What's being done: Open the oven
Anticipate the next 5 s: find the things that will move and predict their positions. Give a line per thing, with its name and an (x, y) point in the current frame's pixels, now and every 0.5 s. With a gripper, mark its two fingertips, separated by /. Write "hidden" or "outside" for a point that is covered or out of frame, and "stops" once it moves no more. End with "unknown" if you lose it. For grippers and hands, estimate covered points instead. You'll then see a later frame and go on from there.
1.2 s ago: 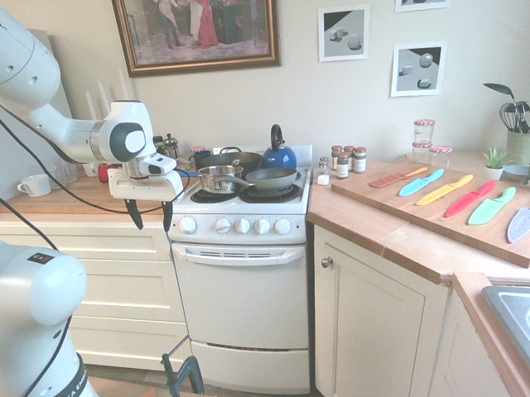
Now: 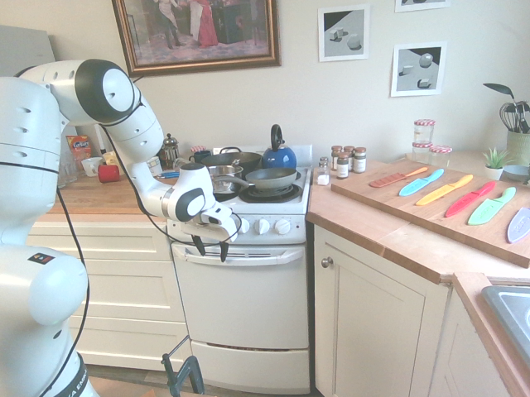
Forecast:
white oven door: (243, 295) (243, 295) (243, 295) (243, 295) (242, 297) (240, 303) (240, 302) (241, 299) (243, 295) (240, 304) (236, 315)
robot gripper: (204, 255)/(223, 261) (201, 249)/(221, 253) (198, 242)/(219, 244) (204, 256)/(228, 258) (205, 264)/(229, 266) (196, 279)/(219, 281) (196, 275)/(219, 277) (199, 265)/(222, 268) (202, 256)/(224, 258) (204, 284)/(228, 286) (204, 312)/(230, 315)

